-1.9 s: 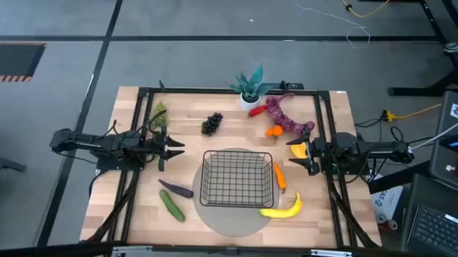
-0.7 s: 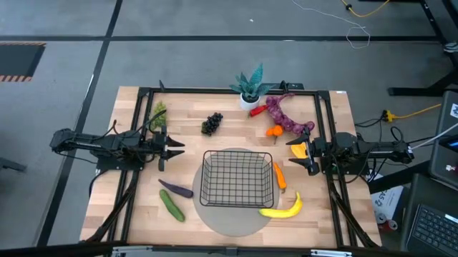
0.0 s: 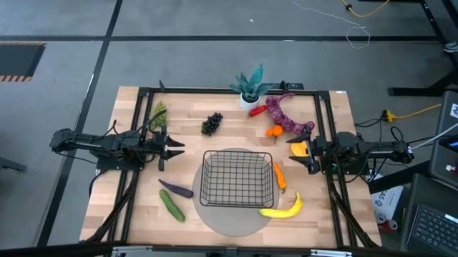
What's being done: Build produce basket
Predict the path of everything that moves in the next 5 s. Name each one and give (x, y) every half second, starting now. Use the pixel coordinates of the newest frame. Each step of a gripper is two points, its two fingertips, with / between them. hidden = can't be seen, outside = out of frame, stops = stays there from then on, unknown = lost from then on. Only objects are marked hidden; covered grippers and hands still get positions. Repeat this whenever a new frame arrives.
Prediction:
robot's left gripper: (185, 146)/(185, 151) (185, 143)/(185, 148) (185, 138)/(185, 144) (184, 137)/(185, 143) (185, 144)/(185, 149) (185, 140)/(185, 145) (185, 138)/(185, 143) (185, 138)/(185, 143) (185, 139)/(185, 143) (184, 139)/(184, 144) (166, 107)/(168, 111)
robot's right gripper: (289, 157)/(287, 142) (289, 157)/(287, 142) (288, 158)/(286, 144) (288, 157)/(285, 144) (288, 156)/(285, 144) (288, 156)/(285, 144) (292, 155)/(287, 143) (291, 148)/(288, 136) (290, 147)/(288, 135) stops

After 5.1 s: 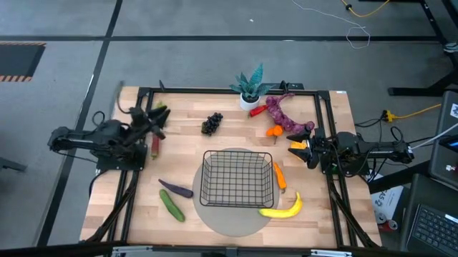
green grape bunch: (157, 116) (157, 116) (157, 116) (157, 116) (157, 116) (157, 117) (157, 118) (166, 117) (200, 125) (219, 138) (227, 156)
robot's left gripper: (167, 106)/(170, 109) (177, 104)/(182, 107) (162, 106)/(167, 108) (161, 112)/(167, 113) (155, 114)/(164, 115) (156, 121)/(165, 123) (161, 124)/(163, 125) (170, 119)/(171, 119) (208, 114)/(208, 114) (227, 170)/(226, 171) (232, 169)/(232, 171)

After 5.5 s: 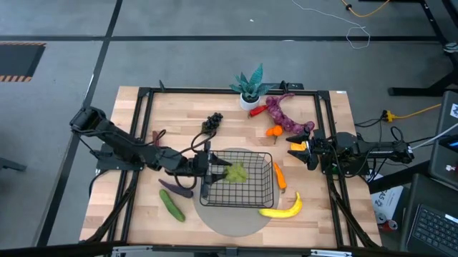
green grape bunch: (235, 173) (233, 178) (232, 182) stops
black grape bunch: (211, 124) (211, 124) (211, 124) (211, 124) (211, 124) (211, 124) (212, 123) (211, 122) (215, 116) (228, 140) (234, 151)
robot's left gripper: (232, 164)/(232, 173) (232, 158)/(233, 170) (223, 132)/(229, 141) (214, 104)/(221, 109) (204, 109)/(210, 113) (207, 118)/(213, 122) (209, 126)/(214, 130) (211, 123)/(213, 124) (217, 110)/(218, 110) (227, 137)/(227, 137) (232, 160)/(231, 161)

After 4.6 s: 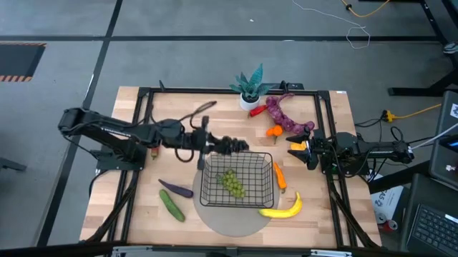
black grape bunch: (230, 146) (235, 152) (239, 159) (243, 162) (244, 162) (246, 161) (244, 164) (240, 169) stops
robot's left gripper: (228, 144)/(228, 144) (233, 162)/(233, 162) (238, 162)/(238, 163) (240, 159)/(239, 161) (241, 156)/(240, 159) (245, 153)/(244, 156) (246, 155)/(245, 159) (247, 152)/(245, 160) (244, 154)/(242, 162) (214, 127)/(214, 134) (175, 111)/(182, 113)
robot's right gripper: (287, 151)/(286, 139) (287, 151)/(286, 139) (287, 149)/(286, 138) (287, 149)/(286, 138) (288, 149)/(287, 137) (287, 145)/(288, 133) (287, 145)/(288, 133) (287, 145)/(287, 133) (287, 145)/(287, 134) (288, 140)/(289, 130) (288, 140)/(289, 130)

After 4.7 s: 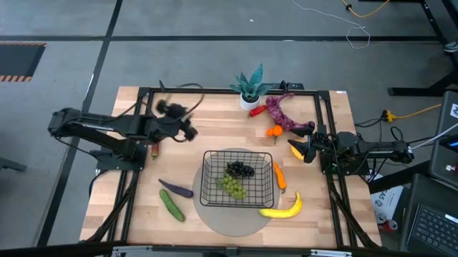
dark red pepper: (155, 145) (155, 145) (155, 145) (155, 145) (154, 144) (162, 137) (177, 126) (192, 114) (208, 124) (224, 148) (235, 169)
robot's left gripper: (189, 107)/(194, 112) (172, 116)/(178, 118) (162, 124)/(168, 125) (151, 137)/(157, 138) (153, 148)/(159, 149) (155, 148)/(158, 149) (171, 142)/(171, 142) (192, 116)/(192, 116) (209, 116)/(209, 116) (238, 146)/(238, 146) (233, 166)/(233, 167)

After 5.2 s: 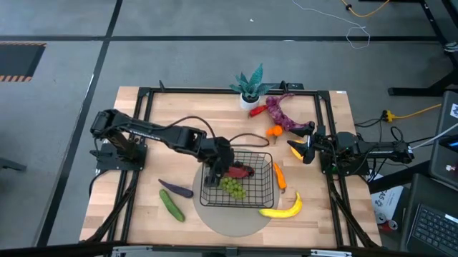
dark red pepper: (233, 171) (221, 179) (215, 189) stops
robot's left gripper: (229, 169)/(229, 171) (224, 164)/(224, 168) (213, 162)/(213, 166) (175, 146)/(177, 150) (151, 164)/(153, 167) (173, 173)/(173, 173) (170, 178)/(172, 182) (173, 184)/(173, 190) (171, 185)/(171, 190) stops

